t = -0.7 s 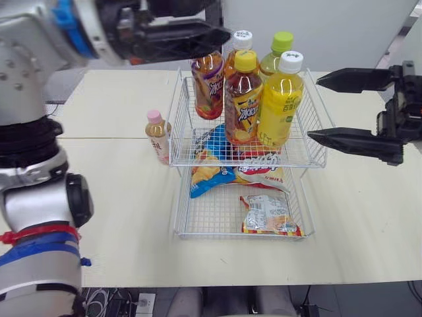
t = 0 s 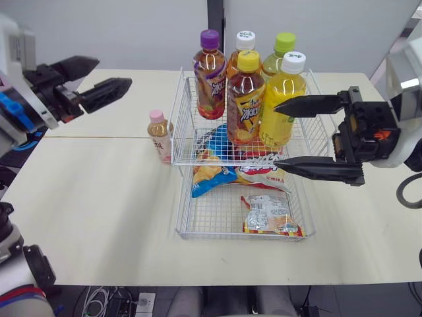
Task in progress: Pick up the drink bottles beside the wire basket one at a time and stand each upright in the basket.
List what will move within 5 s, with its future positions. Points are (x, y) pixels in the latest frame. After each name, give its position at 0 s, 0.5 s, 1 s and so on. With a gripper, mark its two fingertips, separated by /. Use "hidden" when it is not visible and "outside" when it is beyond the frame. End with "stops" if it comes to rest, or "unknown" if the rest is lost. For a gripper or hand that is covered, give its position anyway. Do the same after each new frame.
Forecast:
pink-capped peach tea bottle: (160, 138) (160, 138) (160, 138) (160, 138) (160, 138) (160, 137) (135, 121) (108, 76) (134, 46) (170, 43) (195, 75)
left gripper: (132, 81)/(100, 61) (138, 105)/(107, 90) (152, 116)/(123, 105) (167, 112)/(142, 103) (167, 113)/(148, 107) (167, 115)/(154, 110) (137, 95)/(119, 89) (110, 34)/(89, 15) outside (199, 0)/(183, 0) (208, 38)/(194, 25)
right gripper: (273, 162)/(274, 108) (267, 163)/(268, 110) (261, 163)/(263, 110) (259, 162)/(260, 110) (260, 163)/(261, 111) (260, 164)/(261, 112) (274, 162)/(277, 109) (291, 155)/(291, 100) (291, 151)/(291, 96) (294, 144)/(296, 89) (299, 137)/(305, 81)

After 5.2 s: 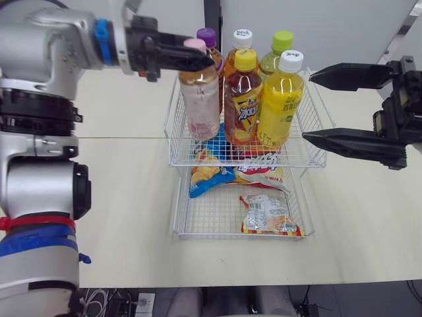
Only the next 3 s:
pink-capped peach tea bottle: (200, 93) (212, 96) stops
left gripper: (214, 63)/(202, 41) (229, 69)/(215, 47) (220, 60)/(208, 33) (212, 51)/(201, 19) (156, 55)/(134, 24) (105, 100)/(76, 79) (93, 143)/(60, 130)
right gripper: (302, 135)/(309, 79) (305, 127)/(313, 73) (306, 127)/(316, 73) (308, 127)/(319, 74) (323, 120)/(337, 70) (340, 127)/(359, 83) (360, 142)/(387, 110)

